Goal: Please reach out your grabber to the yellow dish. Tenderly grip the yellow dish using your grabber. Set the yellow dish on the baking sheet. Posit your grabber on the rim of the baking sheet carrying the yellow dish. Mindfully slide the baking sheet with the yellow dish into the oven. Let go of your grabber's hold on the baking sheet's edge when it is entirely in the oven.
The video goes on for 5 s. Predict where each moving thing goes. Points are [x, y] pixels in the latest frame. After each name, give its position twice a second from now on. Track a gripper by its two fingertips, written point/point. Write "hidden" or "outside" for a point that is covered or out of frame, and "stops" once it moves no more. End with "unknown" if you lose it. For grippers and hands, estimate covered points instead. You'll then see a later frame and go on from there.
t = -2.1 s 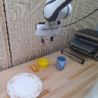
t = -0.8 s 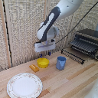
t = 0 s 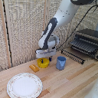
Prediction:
yellow dish: [43, 63] [43, 63] [42, 61] [43, 53] [46, 42] [49, 36] [55, 34] [62, 33] [70, 34] [76, 36] [80, 39]
gripper: [50, 61]/[43, 63] [50, 62]/[44, 63] [48, 61]/[46, 62] [48, 53]/[48, 53] [52, 42]/[52, 42] [56, 37]/[56, 37] [60, 35]/[60, 35] [68, 35]/[68, 35] [76, 36]/[76, 36] [83, 38]/[83, 38] [88, 41]/[88, 41]

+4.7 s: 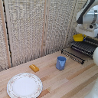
yellow dish: [79, 38] [82, 40] [81, 41] [81, 43] stops
gripper: [85, 40]/[85, 40] [89, 42]/[89, 42] [88, 43]/[88, 43] [88, 45]/[87, 45] [90, 39]/[86, 38] [91, 31]/[83, 29] [93, 29]/[84, 28] [95, 28]/[86, 28] outside/[88, 29] outside/[90, 30] [96, 30]/[86, 33]

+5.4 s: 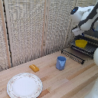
gripper: [95, 30]/[86, 35] [94, 29]/[86, 35] [89, 29]/[82, 36] [83, 31]/[78, 38] [78, 36]/[74, 43] [76, 40]/[74, 47] [79, 41]/[77, 48] [79, 43]/[77, 50] [79, 45]/[76, 52] [80, 47]/[77, 53] [80, 48]/[78, 51]

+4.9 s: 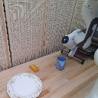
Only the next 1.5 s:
gray ridged baking sheet: [85, 45] [87, 44] [89, 43] [89, 43]
gripper: [80, 48]/[78, 51] [79, 48]/[79, 49] [80, 46]/[80, 47] [84, 46]/[84, 46]

